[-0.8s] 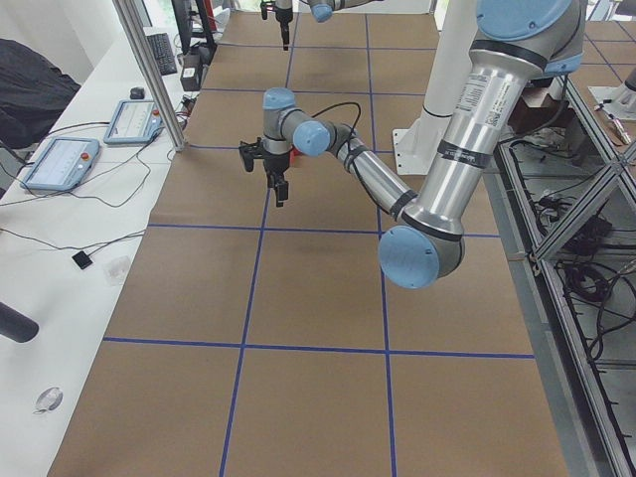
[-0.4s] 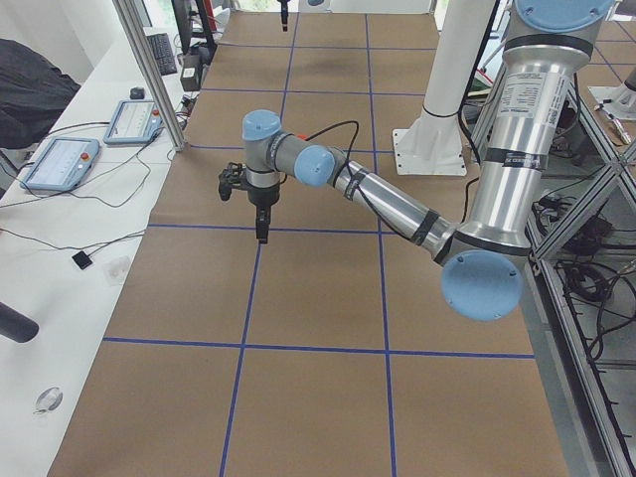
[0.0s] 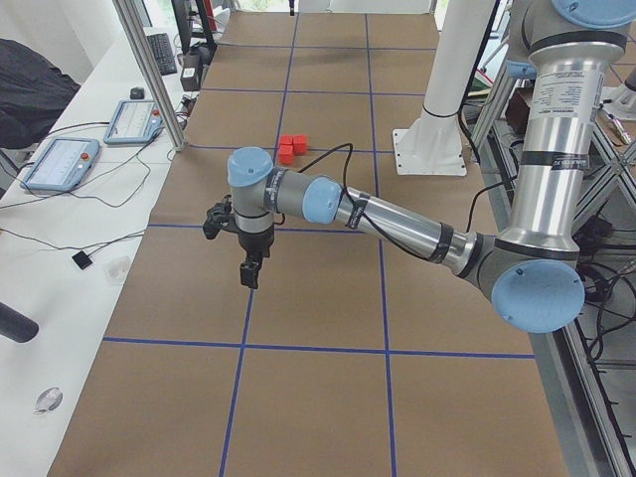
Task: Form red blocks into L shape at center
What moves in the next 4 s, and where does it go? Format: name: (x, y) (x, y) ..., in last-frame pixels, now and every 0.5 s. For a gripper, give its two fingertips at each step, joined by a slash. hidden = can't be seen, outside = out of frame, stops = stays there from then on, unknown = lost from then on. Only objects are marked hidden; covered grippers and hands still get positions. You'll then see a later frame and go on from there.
robot's left gripper: (254, 287)/(265, 258) (268, 322)/(279, 290) (284, 341)/(291, 306) (290, 346)/(300, 311) stops
robot's right gripper: (292, 15)/(293, 8) (305, 6)/outside (314, 3)/outside stops

